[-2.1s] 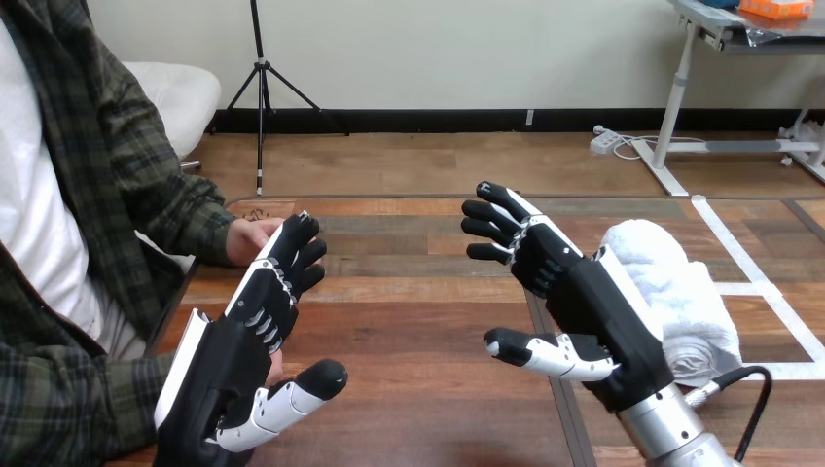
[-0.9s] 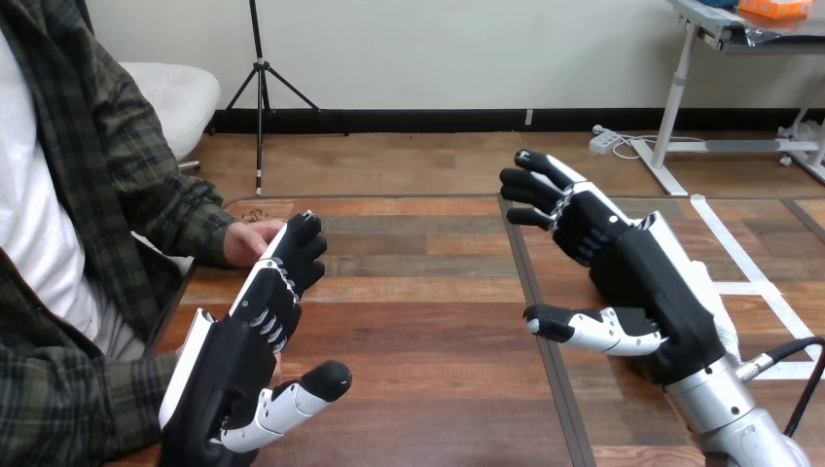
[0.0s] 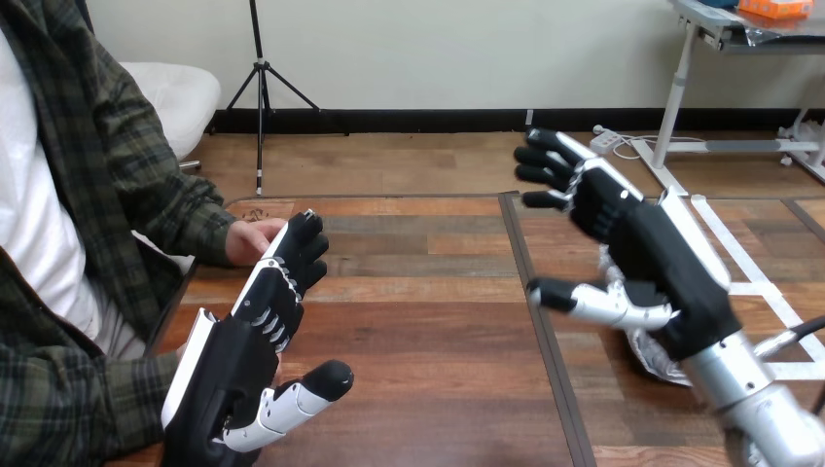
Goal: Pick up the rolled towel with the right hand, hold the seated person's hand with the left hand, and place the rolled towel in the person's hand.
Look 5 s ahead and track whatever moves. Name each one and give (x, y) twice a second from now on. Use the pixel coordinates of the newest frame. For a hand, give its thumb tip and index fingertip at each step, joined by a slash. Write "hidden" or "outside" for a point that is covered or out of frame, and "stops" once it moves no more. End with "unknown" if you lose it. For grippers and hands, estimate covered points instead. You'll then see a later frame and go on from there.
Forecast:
left robot hand: (346, 373)/(312, 214) (347, 373)/(312, 214) (349, 375)/(315, 214) (356, 379)/(324, 216) (361, 381)/(330, 219) (365, 384)/(334, 223) (370, 387)/(339, 226) (382, 395)/(351, 224) (393, 403)/(362, 222) (405, 410)/(374, 221) (418, 424)/(388, 208)
right robot hand: (530, 290)/(528, 134) (566, 228)/(567, 105) (596, 198)/(608, 102) (617, 182)/(639, 103) (622, 190)/(656, 121) (624, 204)/(669, 143) (625, 218)/(683, 165) (626, 237)/(687, 193) (626, 255)/(692, 220) (627, 273)/(696, 248) (599, 263)/(672, 232)
human hand on the right: (272, 248)/(295, 231) (269, 250)/(295, 232) (267, 253)/(297, 235) (264, 256)/(299, 240) (264, 257)/(301, 242) (265, 258)/(303, 244) (266, 258)/(305, 245) (264, 258)/(305, 248) (263, 259)/(305, 251) stops

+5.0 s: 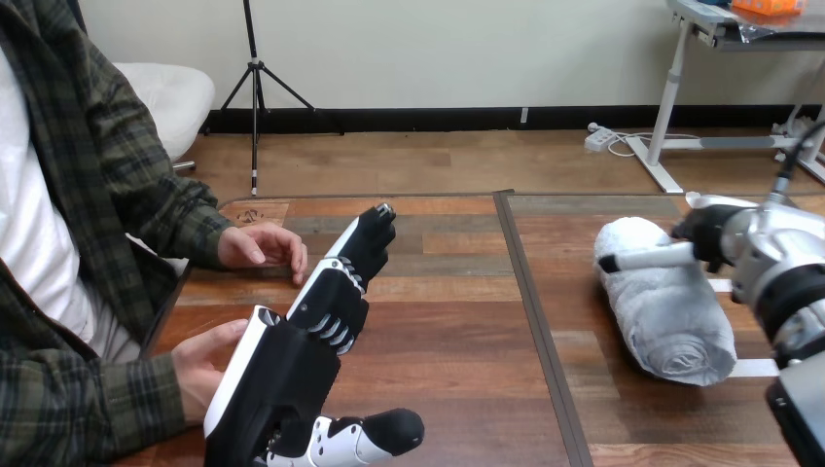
rolled white towel: (670, 304) (660, 301) (656, 301) (655, 302) (656, 304) (656, 308) (658, 311) (660, 311) (661, 311) (656, 317) (642, 328)
left robot hand: (418, 424)/(388, 208) (415, 433)/(385, 213) (413, 447)/(386, 222) (398, 461)/(376, 224) (377, 465)/(362, 224) (351, 465)/(340, 224) (327, 465)/(316, 220) (316, 465)/(303, 215) (305, 465)/(291, 210) stops
right robot hand: (599, 263)/(672, 232) (576, 258)/(651, 224) (567, 262)/(641, 222) (564, 268)/(638, 224) (565, 272)/(639, 226) (566, 279)/(640, 229) (568, 290)/(641, 235) (575, 306)/(644, 244) (585, 319)/(644, 247) (590, 321)/(637, 245) (582, 321)/(619, 247)

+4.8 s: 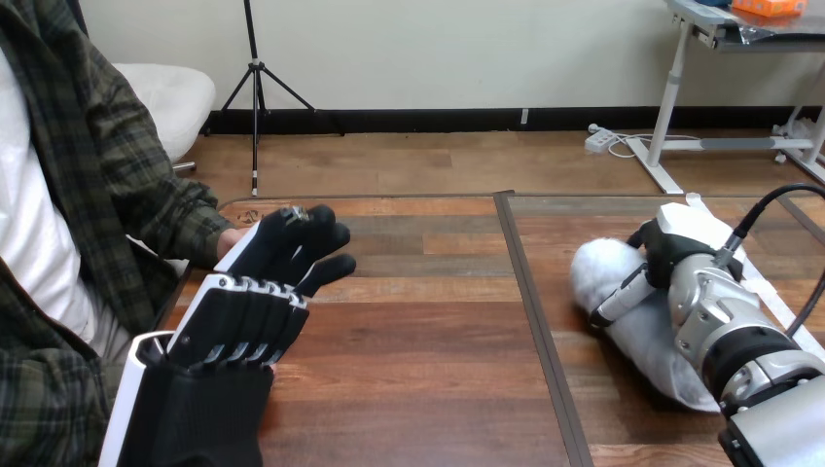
rolled white towel: (650, 324) (631, 334) (610, 341) (583, 344) (565, 344) (544, 317) (522, 270) (510, 234) (503, 229) (503, 241) (501, 250)
left robot hand: (305, 465)/(295, 210) (303, 465)/(293, 209) (302, 465)/(291, 208) (300, 465)/(290, 206) (299, 465)/(287, 205) (306, 465)/(295, 202) (328, 465)/(314, 205) (358, 461)/(332, 219) (379, 463)/(343, 233) (374, 461)/(327, 240) (325, 450)/(282, 252)
right robot hand: (592, 321)/(628, 244) (568, 320)/(607, 251) (543, 318)/(584, 255) (513, 318)/(556, 257) (495, 315)/(539, 255) (480, 283)/(521, 225) (466, 233)/(507, 171) (466, 197)/(504, 123) (467, 195)/(503, 112) (469, 209)/(502, 116) (467, 223)/(500, 123)
human hand on the right: (260, 262)/(302, 257) (260, 262)/(302, 257) (260, 262)/(302, 257) (261, 262)/(302, 257) (263, 262)/(303, 257) (262, 261)/(302, 257) (262, 261)/(302, 257) (265, 261)/(305, 257) (265, 262)/(306, 257) (265, 258)/(308, 261) (267, 245)/(309, 261)

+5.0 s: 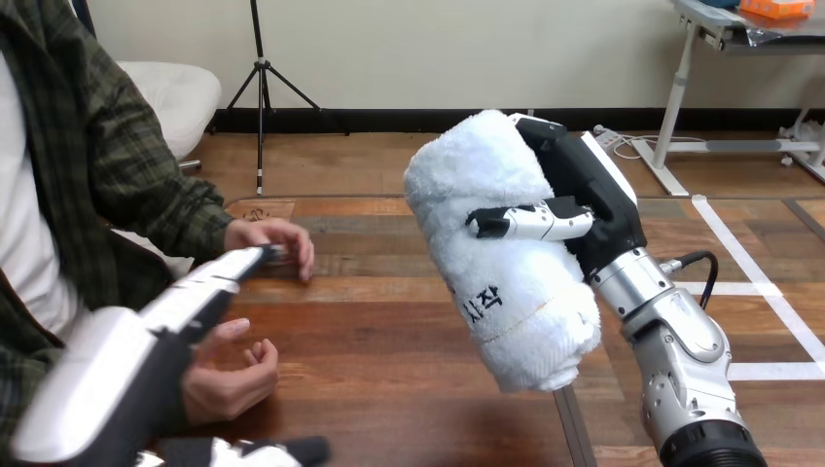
rolled white towel: (501, 250) (501, 252) (502, 255) (508, 259) (520, 255) (535, 249) (554, 239) (574, 237) (593, 236) (612, 235) (629, 234)
left robot hand: (325, 450)/(282, 252) (274, 437)/(240, 254) (227, 426)/(204, 257) (194, 427)/(191, 266) (144, 436)/(174, 279) (142, 454)/(156, 315) (142, 464)/(162, 346) (151, 460)/(168, 351) (160, 456)/(174, 356) (169, 452)/(181, 361) (184, 444)/(187, 367)
right robot hand: (467, 223)/(500, 123) (467, 227)/(499, 122) (467, 233)/(498, 122) (474, 239)/(500, 122) (490, 236)/(512, 112) (509, 227)/(530, 97) (530, 214)/(553, 77) (558, 212)/(568, 68) (587, 211)/(584, 58) (615, 209)/(599, 49) (634, 212)/(614, 47)
human hand on the left: (247, 324)/(266, 341) (245, 323)/(265, 339) (244, 322)/(264, 337) (246, 322)/(264, 335) (254, 326)/(264, 335) (260, 335)/(264, 339) (266, 347)/(268, 351) (269, 348)/(271, 352) (272, 349)/(274, 353) (275, 350)/(277, 355) (281, 359)/(283, 363)

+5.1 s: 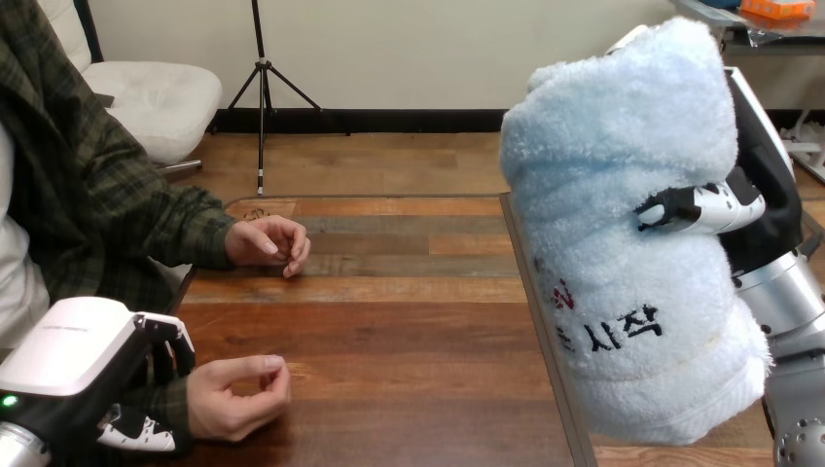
rolled white towel: (633, 233) (641, 230) (665, 222) (669, 221) (674, 221) (678, 221) (684, 220) (689, 219) (700, 220) (713, 221) (711, 218)
left robot hand: (187, 442)/(188, 368) (191, 439)/(187, 372) (188, 437)/(184, 372) (189, 439)/(188, 350) (190, 440)/(192, 328) (191, 441)/(196, 306) (185, 431)/(189, 306) (180, 420)/(181, 307) (171, 412)/(172, 304) (170, 406)/(171, 313) (175, 404)/(167, 321)
right robot hand: (638, 213)/(617, 46) (647, 212)/(624, 37) (683, 206)/(644, 26) (688, 206)/(645, 26) (693, 206)/(646, 26) (697, 205)/(647, 26) (702, 203)/(652, 25) (707, 200)/(656, 25) (719, 203)/(663, 26) (736, 206)/(674, 25) (733, 201)/(674, 23)
human hand on the left: (282, 361)/(284, 365) (281, 360)/(284, 355) (278, 360)/(281, 352) (281, 357)/(283, 350) (283, 354)/(284, 348) (285, 351)/(286, 346) (285, 338)/(287, 334) (285, 326)/(287, 323) (279, 313)/(282, 311) (271, 302)/(277, 300) (262, 297)/(272, 295)

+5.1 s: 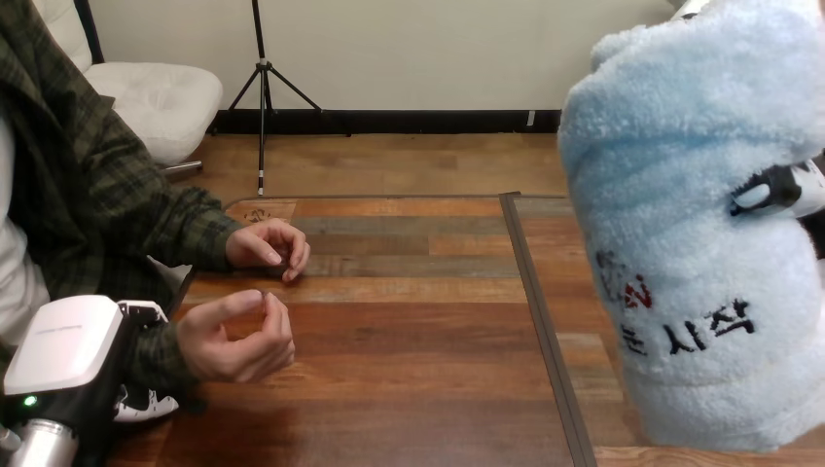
rolled white towel: (710, 217) (668, 220) (625, 224) (583, 227) (532, 234) (481, 240) (463, 255) (454, 276) (436, 299) (428, 312) (420, 325)
left robot hand: (177, 404)/(166, 323) (190, 397)/(174, 316) (204, 391)/(183, 309) (218, 384)/(191, 302) (238, 376)/(213, 290) (259, 367)/(235, 277) (277, 360)/(254, 268) (299, 357)/(278, 262) (324, 351)/(300, 252) (332, 359)/(309, 255) (340, 368)/(318, 259)
right robot hand: (732, 200)/(673, 23) (681, 206)/(629, 37) (629, 213)/(584, 50) (577, 219)/(540, 63) (529, 232)/(486, 71) (480, 245)/(431, 80) (463, 270)/(405, 105) (455, 297)/(393, 137) (446, 330)/(371, 168) (440, 350)/(362, 188) (435, 371)/(352, 208)
human hand on the left: (260, 297)/(271, 294) (267, 284)/(285, 286) (273, 272)/(300, 279) (280, 259)/(314, 271) (304, 243)/(347, 281) (329, 226)/(379, 291) (326, 214)/(391, 294) (335, 213)/(400, 294) (338, 228)/(404, 306) (341, 240)/(406, 315) (344, 252)/(408, 325)

